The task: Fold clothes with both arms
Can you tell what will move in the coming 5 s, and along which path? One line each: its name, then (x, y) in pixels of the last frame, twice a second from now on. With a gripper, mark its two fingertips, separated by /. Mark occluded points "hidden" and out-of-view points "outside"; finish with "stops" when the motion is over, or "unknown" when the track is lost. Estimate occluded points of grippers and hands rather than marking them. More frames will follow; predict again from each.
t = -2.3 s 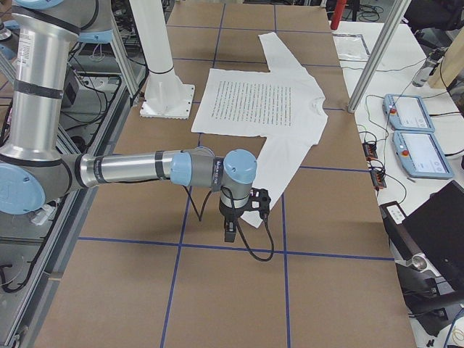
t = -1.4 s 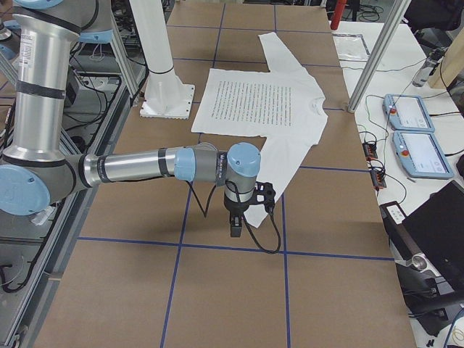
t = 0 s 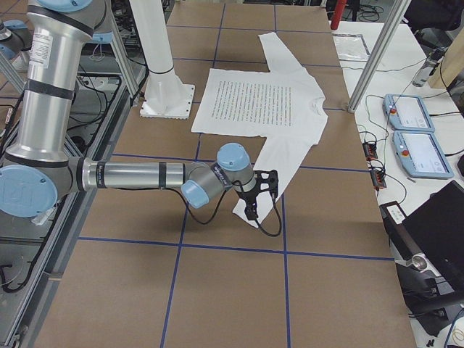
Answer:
white printed long-sleeve shirt: (270, 116) (270, 116) (270, 116) (270, 116) (270, 115) (269, 111) (268, 106) (266, 102) (265, 101) stops
robot's right gripper: (256, 194)/(256, 216) (248, 200)/(246, 218) (245, 206)/(242, 220) (244, 212)/(243, 215) (245, 206)/(245, 207) (267, 169)/(267, 170) (288, 118)/(288, 119) (300, 78)/(300, 79) (300, 64)/(300, 64) (289, 62)/(289, 62) (279, 59)/(279, 60)

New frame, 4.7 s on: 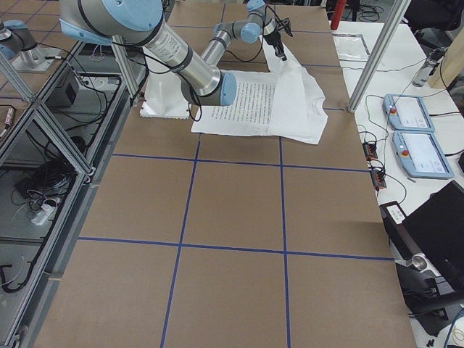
robot's left gripper: outside outside outside outside outside (275, 9)/(269, 15) (269, 22)/(262, 27) (265, 27)/(258, 34) (264, 31)/(257, 37) (262, 34)/(258, 38) (262, 35)/(258, 39)
robot's right gripper: (285, 60)/(285, 60) (275, 61)/(275, 61) (273, 60)/(274, 64) (279, 59)/(279, 69) (299, 75)/(298, 87) (306, 103)/(308, 116) (304, 135)/(311, 151) (301, 142)/(308, 159) stops

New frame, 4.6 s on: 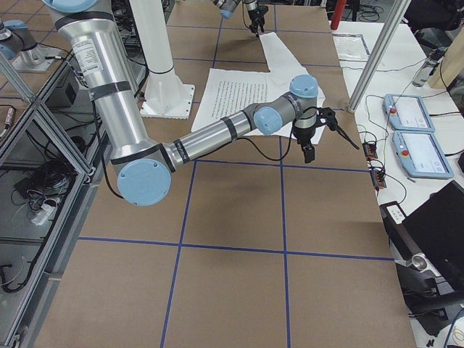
robot's left gripper: (262, 34)/(258, 39) (262, 35)/(258, 39) (261, 37)/(261, 37) (267, 35)/(267, 35) (282, 36)/(282, 36) (302, 41)/(302, 41) (301, 61)/(301, 61) (273, 90)/(273, 90) (259, 100)/(259, 100) (257, 99)/(252, 102) (271, 75)/(264, 81)
robot's right gripper: (300, 144)/(308, 162) (300, 145)/(308, 162) (300, 144)/(307, 162) (300, 144)/(308, 161) (300, 144)/(308, 162) (300, 144)/(307, 162) (300, 144)/(308, 162) (300, 144)/(308, 162) (301, 145)/(308, 163) (301, 144)/(308, 162) (302, 129)/(306, 145)

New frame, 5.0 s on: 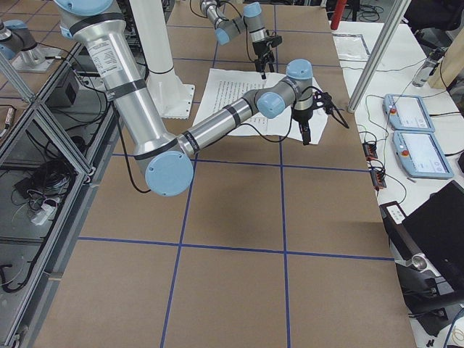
robot's left gripper: (273, 73)/(265, 79) (290, 46)/(280, 53) (293, 40)/(282, 46) stops
robot's right gripper: (301, 127)/(306, 143) (286, 110)/(287, 123) (273, 97)/(272, 107) (271, 97)/(270, 104) (267, 101)/(266, 107) (266, 103)/(266, 109) (267, 108)/(266, 111) (267, 110)/(267, 110) (267, 116)/(267, 116) (266, 124)/(266, 125) (269, 119)/(269, 124)

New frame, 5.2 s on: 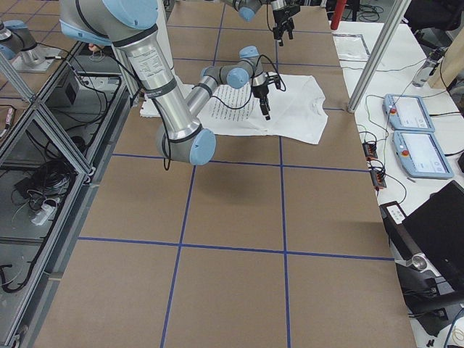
robot's left gripper: (290, 41)/(281, 48) (270, 48)/(264, 53) (243, 54)/(239, 59) (224, 63)/(221, 70) (217, 67)/(214, 74) (215, 68)/(212, 74) (214, 70)/(212, 74) (213, 72)/(213, 72) (213, 71)/(213, 71) stops
robot's right gripper: (268, 112)/(268, 120) (249, 105)/(247, 118) (226, 107)/(222, 120) (222, 108)/(218, 121) (222, 108)/(217, 121) (221, 109)/(217, 122) (221, 109)/(217, 122) (220, 109)/(216, 122) (218, 109)/(214, 122) (209, 112)/(204, 124) (201, 121)/(198, 130)

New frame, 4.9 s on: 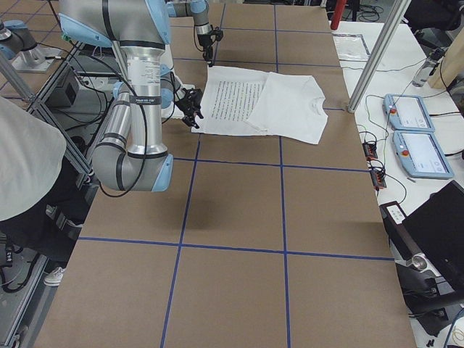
white printed long-sleeve shirt: (261, 104) (261, 104) (261, 104) (261, 104) (261, 103) (257, 101) (249, 96) (253, 97) (263, 100) (265, 102) (267, 104)
robot's left gripper: (211, 68)/(211, 68) (211, 68)/(211, 68) (211, 68)/(211, 68) (211, 67)/(211, 67) (211, 67)/(211, 67) (210, 63)/(210, 63) (204, 36)/(204, 36) (219, 31)/(219, 32) (255, 31)/(255, 31) (279, 47)/(279, 47) (286, 62)/(286, 62)
robot's right gripper: (202, 120)/(198, 129) (200, 124)/(197, 133) (199, 126)/(196, 133) (197, 127)/(195, 133) (197, 127)/(196, 129) (199, 120)/(199, 121) (192, 101)/(192, 101) (207, 91)/(207, 92) (243, 90)/(243, 91) (274, 103)/(274, 103) (289, 112)/(288, 112)

